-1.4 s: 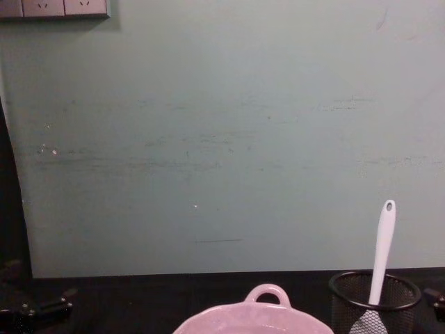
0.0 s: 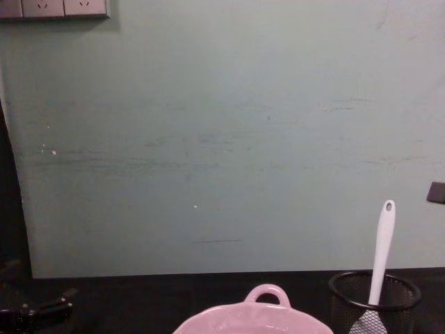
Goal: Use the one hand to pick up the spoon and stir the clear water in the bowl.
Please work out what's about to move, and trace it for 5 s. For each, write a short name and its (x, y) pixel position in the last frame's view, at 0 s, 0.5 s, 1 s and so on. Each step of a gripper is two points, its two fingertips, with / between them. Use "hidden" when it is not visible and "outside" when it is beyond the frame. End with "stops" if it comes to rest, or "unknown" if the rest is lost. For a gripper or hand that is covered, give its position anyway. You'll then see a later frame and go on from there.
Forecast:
white silicone spatula: (375, 291) (375, 291) (375, 291) (375, 291) (375, 291) (376, 291) (378, 281) (386, 237) (362, 182) (314, 156) (265, 241)
robot's right gripper: (434, 193)/outside (399, 207)/(433, 234) (373, 210)/(405, 231) (364, 211)/(395, 232) (364, 211)/(393, 230) (371, 216)/(387, 226) (380, 218)/(384, 221) (386, 160)/(391, 161) (372, 91)/(377, 92) (301, 58)/(306, 59) (255, 163)/(259, 161)

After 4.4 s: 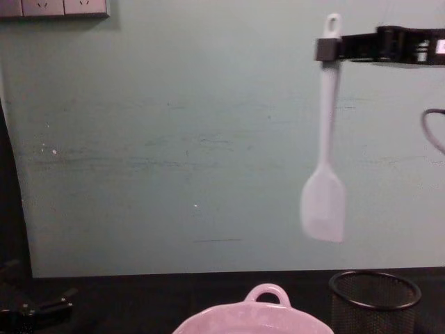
white silicone spatula: (325, 138) (269, 228) (251, 291) (240, 282) (229, 274) (263, 266) (287, 272) (265, 288) (243, 303) (245, 282) (247, 262)
robot's right gripper: (321, 51)/(326, 52) (258, 146)/(262, 145) (236, 210)/(241, 208) (197, 223)/(202, 221) (207, 200)/(213, 198) (238, 198)/(243, 195) (269, 200)/(274, 197) (290, 213)/(295, 210) (241, 217)/(247, 214) (212, 208)/(218, 206) (243, 193)/(249, 191)

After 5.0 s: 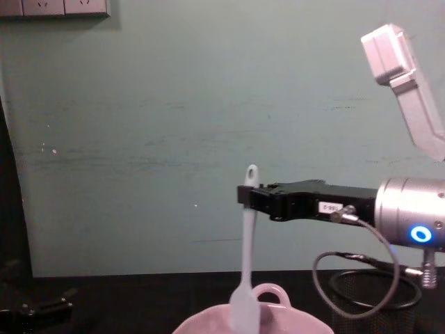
white silicone spatula: (247, 262) (271, 272) (241, 290) (223, 275) (269, 270) (257, 287) (244, 279) (235, 264) (267, 265) (248, 280) (211, 278)
robot's right gripper: (243, 193)/(249, 191) (268, 202)/(274, 199) (228, 216)/(234, 213) (213, 200)/(219, 197) (257, 196)/(263, 194) (248, 205)/(255, 203) (200, 214)/(207, 211) (226, 193)/(232, 191) (255, 194)/(261, 192) (239, 199)/(246, 196) (204, 202)/(211, 200)

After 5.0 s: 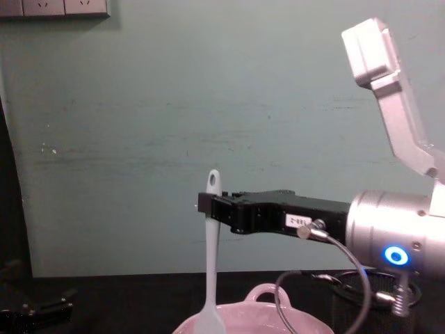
white silicone spatula: (211, 278) (243, 259) (273, 260) (251, 275) (205, 287) (236, 263) (284, 267) (236, 292) (209, 278) (261, 262) (266, 282)
robot's right gripper: (204, 202)/(211, 200) (232, 186)/(239, 184) (268, 189)/(275, 187) (239, 198)/(246, 195) (197, 210)/(204, 208) (231, 191)/(238, 190) (273, 194)/(280, 192) (232, 215)/(239, 212) (203, 203)/(210, 201) (248, 192)/(254, 189) (252, 203)/(259, 201)

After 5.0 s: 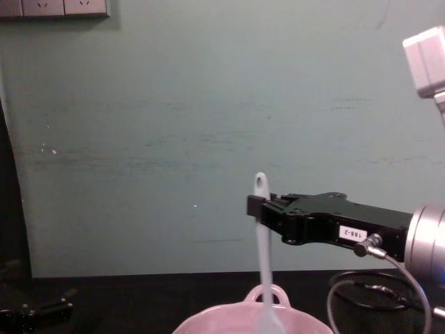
white silicone spatula: (266, 282) (211, 296) (230, 271) (258, 255) (289, 241) (344, 193) (381, 189) (385, 240) (385, 273) (385, 278) (385, 283)
robot's right gripper: (252, 203)/(259, 201) (200, 213)/(207, 211) (217, 194)/(224, 193) (264, 197)/(270, 195) (290, 161)/(297, 162) (357, 98)/(363, 100) (397, 111)/(403, 114) (398, 161)/(404, 164) (398, 198)/(403, 201) (399, 209)/(405, 212) (396, 213)/(402, 216)

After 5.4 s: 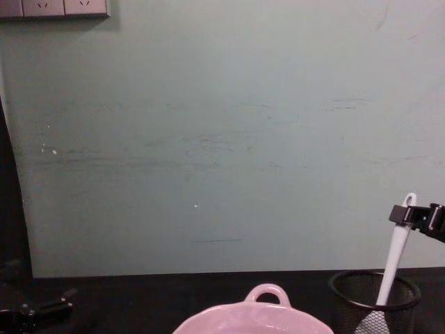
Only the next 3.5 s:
robot's right gripper: (396, 213)/(402, 216) (385, 208)/(408, 220) (377, 204)/(417, 224) (384, 205)/(427, 219) (417, 224)/outside outside outside outside

